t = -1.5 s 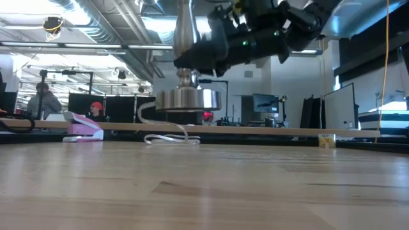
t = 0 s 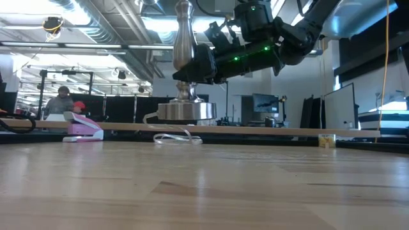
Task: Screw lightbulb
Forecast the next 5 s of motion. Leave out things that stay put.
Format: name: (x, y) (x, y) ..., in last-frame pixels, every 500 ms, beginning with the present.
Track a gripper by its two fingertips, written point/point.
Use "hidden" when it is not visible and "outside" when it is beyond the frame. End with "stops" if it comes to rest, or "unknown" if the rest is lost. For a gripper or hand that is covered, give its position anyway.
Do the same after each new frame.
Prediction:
silver lamp base with cord: (186, 79) (191, 68) (195, 57) (199, 50) (198, 56) (198, 62) (197, 65) (196, 63) (196, 65) (197, 66) (203, 56)
robot's right gripper: (174, 75)/(178, 77) (173, 45)/(173, 51) (191, 3)/(182, 15) (187, 5)/(178, 17) (177, 27)/(176, 36) (180, 42)/(182, 48) (184, 55)/(187, 59) (183, 53)/(186, 57) (184, 57)/(187, 60) (184, 59)/(187, 62) (184, 43)/(186, 48)

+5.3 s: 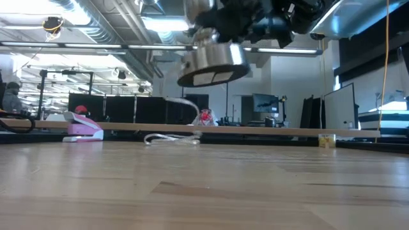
silver lamp base with cord: (208, 46) (231, 40) (214, 37) (210, 46) (209, 58) (208, 68) (207, 62) (226, 46) (237, 35) (233, 34) (226, 38)
robot's right gripper: (196, 10)/(190, 20) outside outside/(191, 6) (195, 41)/(196, 46) (196, 64)/(199, 66) (196, 65)/(200, 66) (195, 60)/(197, 62) (212, 2)/(202, 14) outside outside (209, 12)/(205, 21)

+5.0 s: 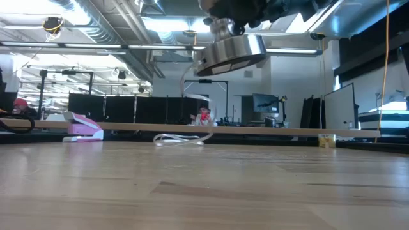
silver lamp base with cord: (226, 38) (219, 38) (211, 50) (204, 62) (203, 63) (203, 64) (208, 55) (216, 40) (226, 31) (218, 30) (222, 27)
robot's right gripper: (209, 12)/(205, 21) (206, 21)/(205, 28) (194, 51)/(197, 55) (192, 60)/(196, 63) (192, 59)/(196, 63) (192, 59)/(196, 62) (190, 44)/(192, 49) (206, 2)/(201, 12) outside outside outside/(207, 7)

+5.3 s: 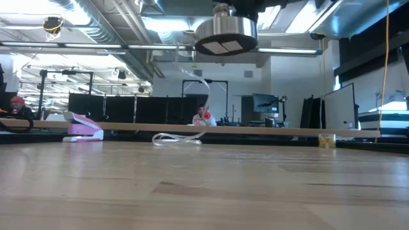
silver lamp base with cord: (224, 24) (222, 62) (218, 62) (214, 63) (220, 54) (228, 43) (236, 32) (228, 37) (223, 50) (220, 63) (219, 60)
robot's right gripper: outside/(213, 6) (210, 53)/(213, 56) (201, 58)/(205, 61) (201, 56)/(204, 59) (210, 1)/(205, 11) outside outside (214, 16)/(213, 24) (216, 50)/(219, 53) (207, 56)/(211, 58) (206, 53)/(210, 56)

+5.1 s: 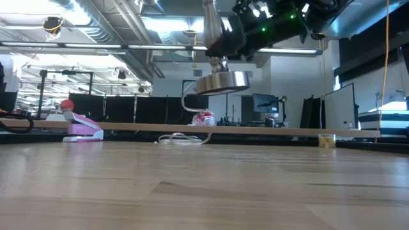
silver lamp base with cord: (219, 59) (225, 43) (227, 40) (225, 44) (223, 65) (213, 83) (209, 86) (210, 92) (211, 97) (209, 98) (206, 99)
robot's left gripper: outside outside outside outside (195, 1)/outside (197, 38)/(204, 18) (206, 47)/(216, 33) (208, 50)/(214, 44) (207, 51)/(213, 45) (206, 55)/(212, 49) (206, 55)/(212, 49)
robot's right gripper: (206, 52)/(209, 55) (213, 7)/(206, 17) (216, 0)/(208, 11) (216, 4)/(213, 12) (213, 56)/(210, 62) (197, 70)/(196, 76) (197, 76)/(196, 81) (207, 83)/(203, 93) outside/(237, 1) outside outside

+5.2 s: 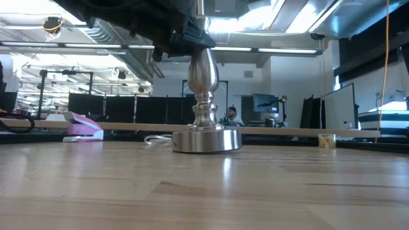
silver lamp base with cord: (204, 100) (213, 92) (209, 94) (205, 97) (203, 100) (201, 98) (201, 92) (200, 85) (199, 78) (202, 79) (194, 88)
robot's left gripper: (208, 52)/(214, 45) (223, 5)/outside (213, 38)/(217, 31) (211, 45)/(216, 39) (207, 53)/(213, 48) (208, 50)/(214, 45) outside outside outside (225, 0)/outside (208, 30)/(213, 23)

